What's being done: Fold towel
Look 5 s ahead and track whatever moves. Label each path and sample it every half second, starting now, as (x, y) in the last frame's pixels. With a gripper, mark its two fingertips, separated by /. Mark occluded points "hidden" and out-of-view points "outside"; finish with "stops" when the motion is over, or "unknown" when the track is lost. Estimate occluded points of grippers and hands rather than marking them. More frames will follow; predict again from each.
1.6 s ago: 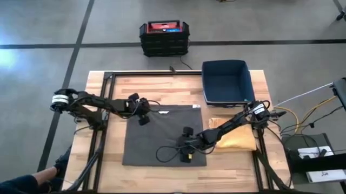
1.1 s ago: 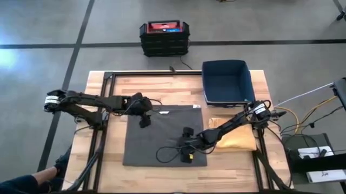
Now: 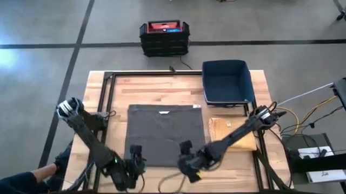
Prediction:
dark gray towel: (165, 135) (165, 135) (166, 135) (166, 140) (165, 147) (165, 150) (164, 143) (164, 139) (163, 138) (165, 139) (168, 142)
left gripper: (144, 160)/(144, 168) (140, 162)/(140, 167) (135, 163)/(136, 166) (132, 169)/(133, 172) (130, 177)/(131, 179) (129, 178)/(130, 180) (132, 152)/(133, 154) (130, 136)/(131, 138) (129, 133)/(130, 135) (130, 134)/(131, 136) (131, 137)/(132, 139)
right gripper: (180, 163)/(180, 156) (187, 163)/(188, 158) (195, 163)/(196, 161) (198, 166)/(199, 164) (200, 170)/(201, 168) (199, 168)/(200, 166) (187, 141)/(188, 139) (181, 127)/(181, 125) (180, 121)/(180, 119) (181, 123)/(182, 121) (185, 130)/(185, 128)

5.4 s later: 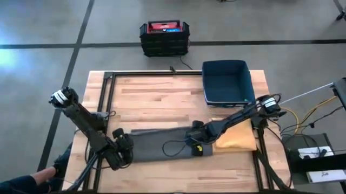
dark gray towel: (170, 144) (168, 145) (165, 147) (162, 147) (161, 146) (160, 146) (160, 146) (162, 146) (173, 144) (178, 142) (165, 145)
folded yellow towel: (232, 134) (232, 134) (232, 134) (232, 134) (230, 135) (225, 136) stops
left gripper: (131, 140)/(132, 142) (131, 141)/(132, 144) (132, 142)/(133, 146) (138, 142)/(138, 147) (140, 144)/(141, 148) (142, 145)/(143, 149) (153, 145)/(155, 149) (167, 144)/(168, 149) (170, 144)/(171, 149) (154, 147)/(155, 152) (156, 147)/(157, 151)
right gripper: (188, 136)/(188, 134) (186, 137)/(186, 134) (185, 138)/(185, 135) (191, 140)/(189, 135) (193, 138)/(191, 134) (191, 136)/(190, 133) (191, 135)/(189, 133) (191, 134)/(189, 132) (194, 131)/(192, 129) (195, 127)/(193, 125) (176, 133)/(175, 130)

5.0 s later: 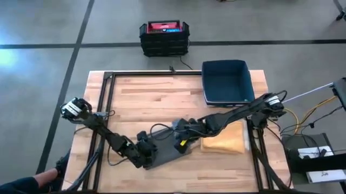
dark gray towel: (165, 145) (158, 147) (151, 149) (144, 151) (144, 151) (158, 153) (158, 153) (154, 155) (156, 156) (159, 156) (163, 156)
left gripper: (156, 147)/(157, 151) (154, 147)/(155, 152) (152, 148)/(153, 153) (150, 149)/(150, 154) (156, 149)/(156, 153) (172, 151)/(173, 155) (158, 156)/(159, 160) (157, 153)/(157, 157) (150, 154)/(151, 158) (147, 156)/(148, 159) (156, 159)/(156, 162)
right gripper: (176, 133)/(175, 130) (169, 138)/(167, 136) (161, 144)/(160, 141) (154, 149)/(152, 147) (157, 149)/(156, 147) (170, 148)/(169, 145) (168, 151)/(167, 149) (159, 154)/(158, 151) (158, 155)/(157, 152) (160, 156)/(159, 153) (162, 157)/(161, 154)

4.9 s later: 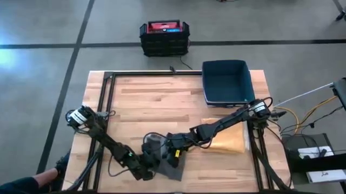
left gripper: (159, 160)/(159, 163) (143, 155)/(143, 158) (139, 154)/(139, 157) (143, 155)/(143, 157) (144, 158)/(144, 160) (145, 159)/(145, 161) (147, 160)/(147, 162) (147, 160)/(147, 162) (145, 161)/(145, 163) (143, 161)/(143, 163) (141, 161)/(141, 164)
right gripper: (163, 157)/(162, 155) (160, 155)/(159, 152) (158, 153)/(157, 150) (156, 153)/(155, 150) (154, 157)/(153, 154) (153, 157)/(152, 154) (151, 157)/(150, 153) (153, 156)/(152, 152) (160, 156)/(159, 150) (167, 155)/(167, 149) (170, 153)/(170, 146)

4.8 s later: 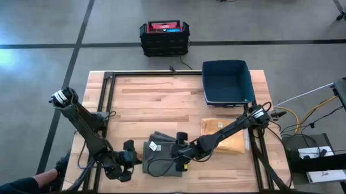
dark gray towel: (163, 155) (164, 155) (164, 155) (166, 155) (167, 154) (168, 153) (169, 151) (169, 149) stops
right gripper: (171, 154)/(171, 148) (167, 151)/(167, 145) (163, 148)/(163, 142) (163, 148)/(163, 143) (164, 147)/(164, 144) (163, 146)/(163, 143) (165, 140)/(165, 137) (165, 139)/(165, 136) (161, 142)/(161, 139) (158, 145)/(157, 142) (158, 142)/(158, 139)

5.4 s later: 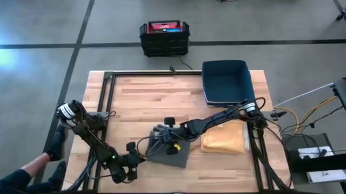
dark gray towel: (168, 147) (168, 145) (168, 143) (169, 143) (167, 144) (164, 146) (163, 146) stops
left gripper: (145, 159)/(145, 161) (147, 155)/(147, 157) (147, 153)/(147, 155) (150, 150)/(150, 152) (149, 150)/(149, 153) (150, 143)/(150, 147) (151, 138)/(151, 141) (146, 140)/(147, 143) (146, 146)/(147, 149) stops
right gripper: (160, 138)/(159, 135) (161, 136)/(160, 133) (161, 133)/(160, 129) (162, 140)/(162, 135) (170, 153)/(170, 148) (169, 150)/(169, 146) (170, 144)/(170, 140) (175, 137)/(175, 134) (181, 133)/(179, 130) (176, 132)/(174, 130) (170, 136)/(169, 133)

